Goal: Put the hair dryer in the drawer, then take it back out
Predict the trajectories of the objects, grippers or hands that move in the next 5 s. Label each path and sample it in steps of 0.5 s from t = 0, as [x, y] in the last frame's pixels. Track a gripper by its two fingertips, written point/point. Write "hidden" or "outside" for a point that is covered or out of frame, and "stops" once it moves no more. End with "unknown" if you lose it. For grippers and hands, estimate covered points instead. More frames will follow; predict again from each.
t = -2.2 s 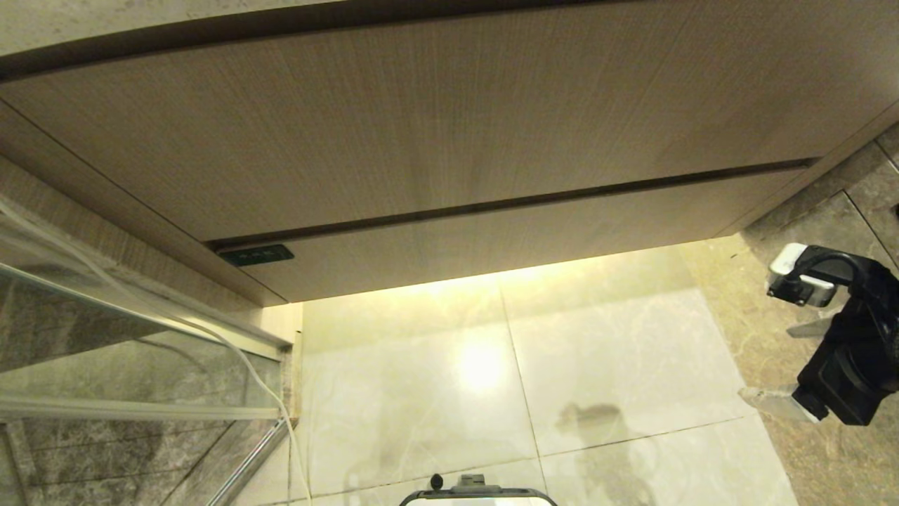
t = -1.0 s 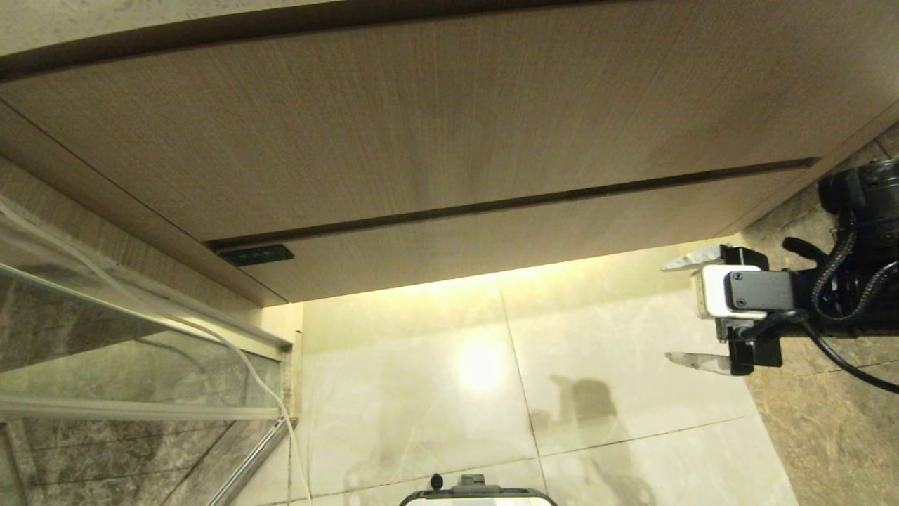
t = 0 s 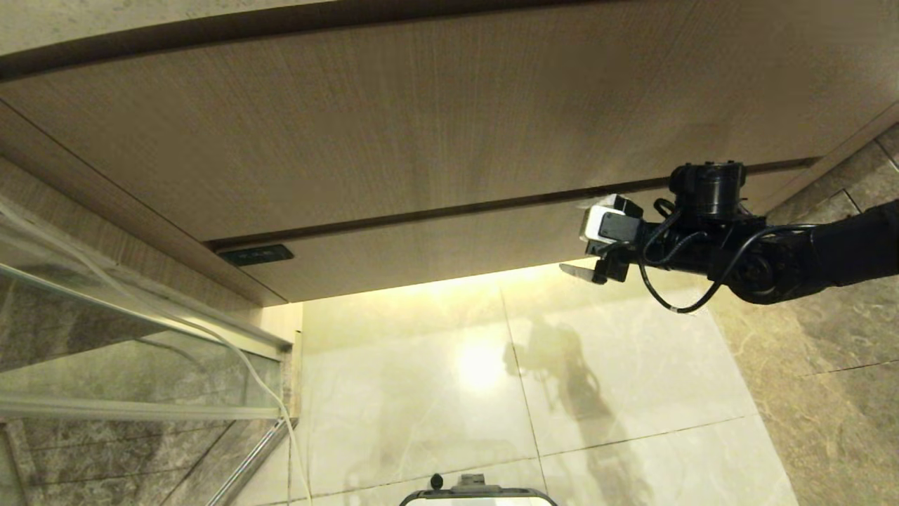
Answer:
wooden drawer: [520, 238] [520, 238] [520, 238] [520, 243] [518, 264] [520, 286] [526, 300] [532, 316] [539, 333] [544, 344] [546, 348]
robot's right gripper: [559, 268]/[573, 207] [550, 260]/[565, 200] [547, 248]/[564, 191] [553, 277]/[566, 222] [577, 316]/[585, 261] [605, 331]/[613, 272] [677, 356]/[683, 284] [764, 338]/[777, 288] outside outside outside

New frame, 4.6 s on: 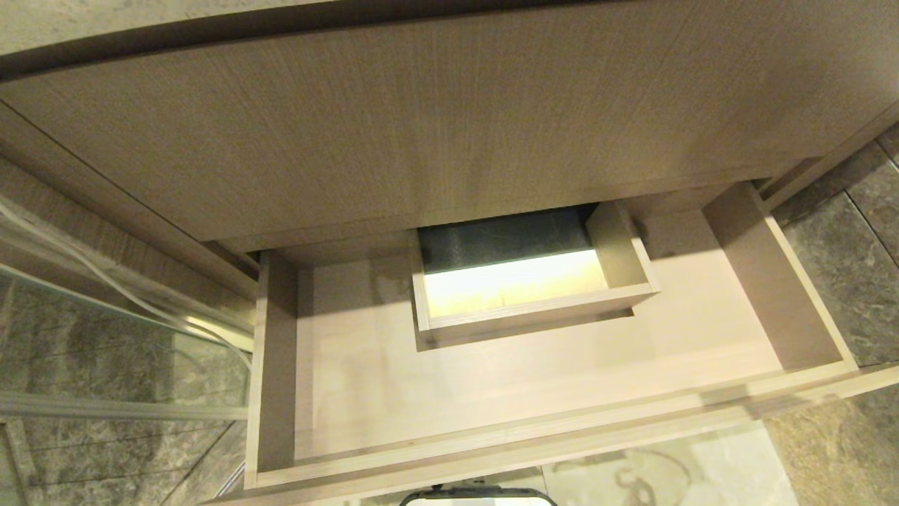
wooden drawer: [545, 346] [546, 348] [546, 349] [546, 349] [546, 349] [546, 349] [546, 349] [506, 352] [494, 353] [506, 354] [575, 353]

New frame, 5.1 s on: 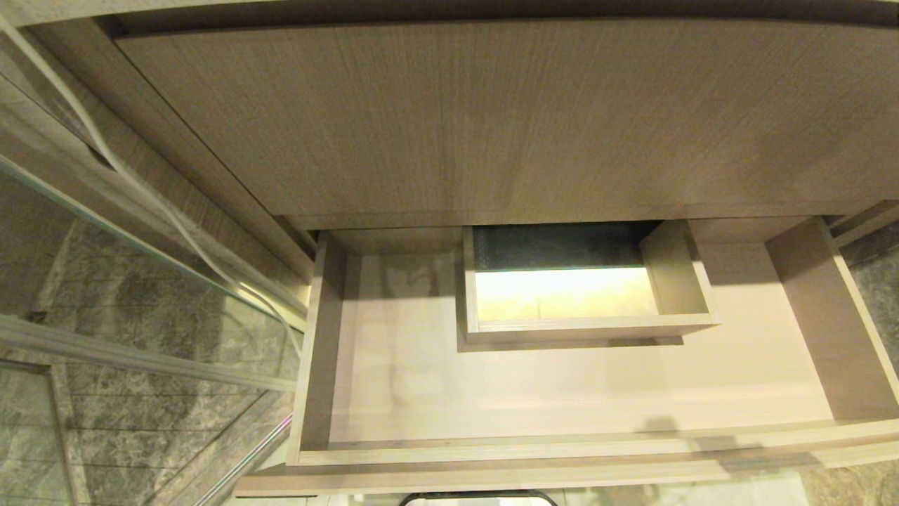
wooden drawer: [584, 353] [584, 353] [583, 354] [573, 362] [570, 367] [566, 373] [571, 399] [573, 416] stops
white hair dryer: hidden hidden hidden hidden [875, 4] [857, 12] [875, 27] [884, 39] stops

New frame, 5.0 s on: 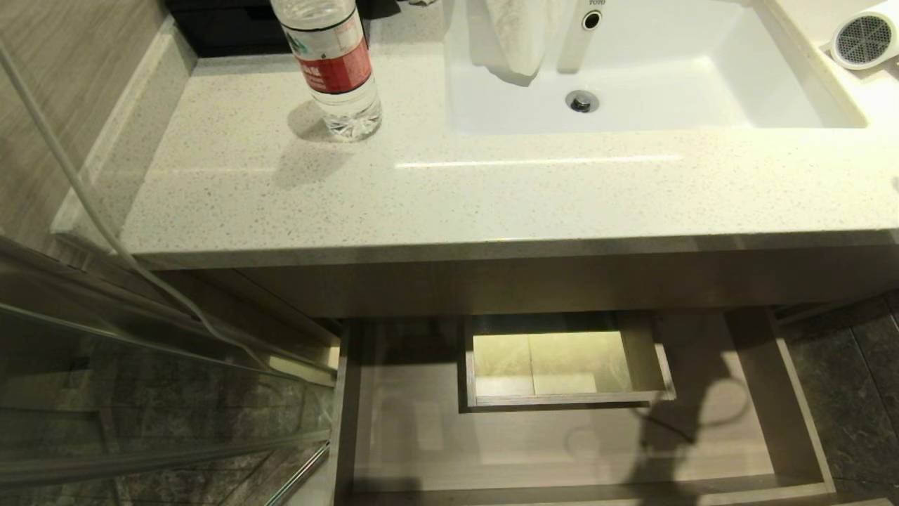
wooden drawer: [573, 417] [573, 420] [574, 444] [575, 452] stops
white hair dryer: [885, 39] [885, 43] [893, 71] [895, 79] stops

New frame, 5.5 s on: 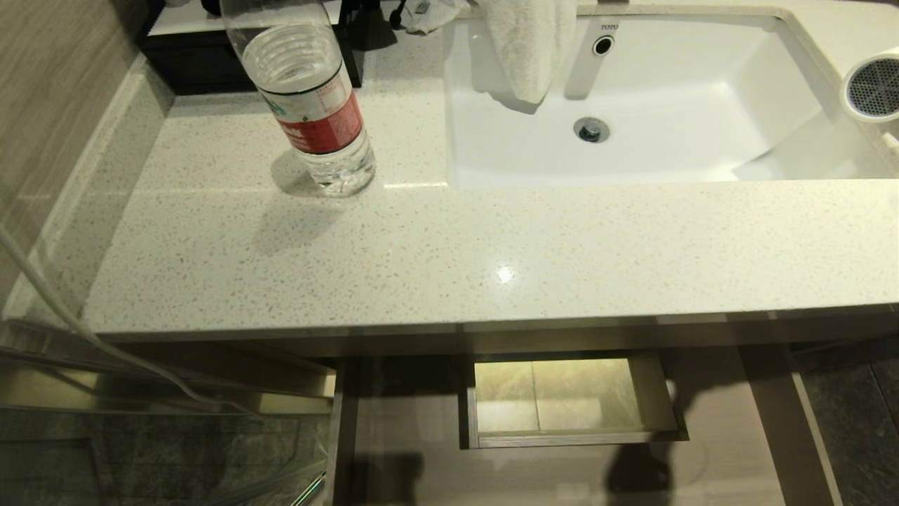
wooden drawer: [575, 453] [575, 453] [575, 453] [575, 432] [570, 402] [564, 370] [562, 356] [569, 349] [576, 343] [583, 336] [587, 336]
white hair dryer: [889, 87] [894, 86] [896, 85] [896, 92] [896, 96] [896, 99] [895, 100] [895, 114] [895, 129] [893, 151] [886, 203]

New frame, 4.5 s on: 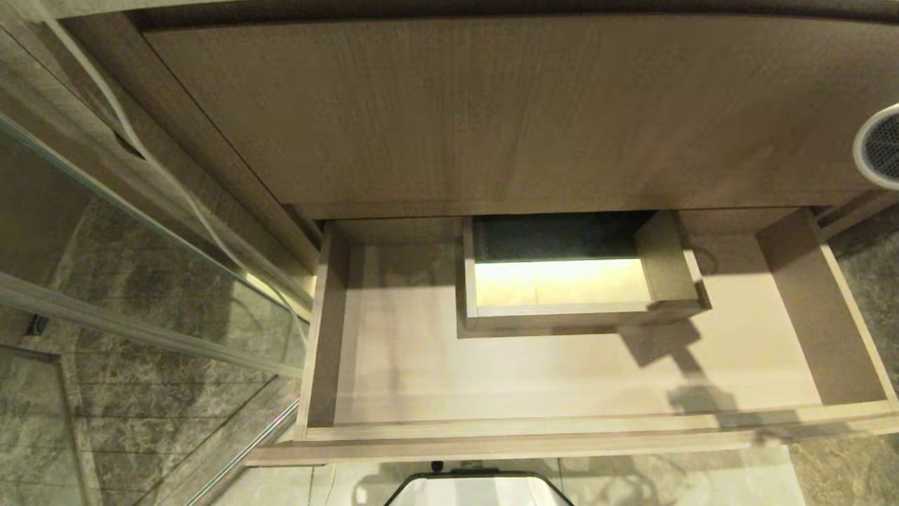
white hair dryer: [893, 148] [887, 199] [865, 264] [798, 360] [785, 379] [785, 379] [785, 379] [785, 379] [787, 381] [790, 373] [785, 330]
robot's right gripper: outside outside outside outside outside outside outside [882, 416]/outside [871, 418]/outside [892, 404]/outside [884, 340]/[887, 339]

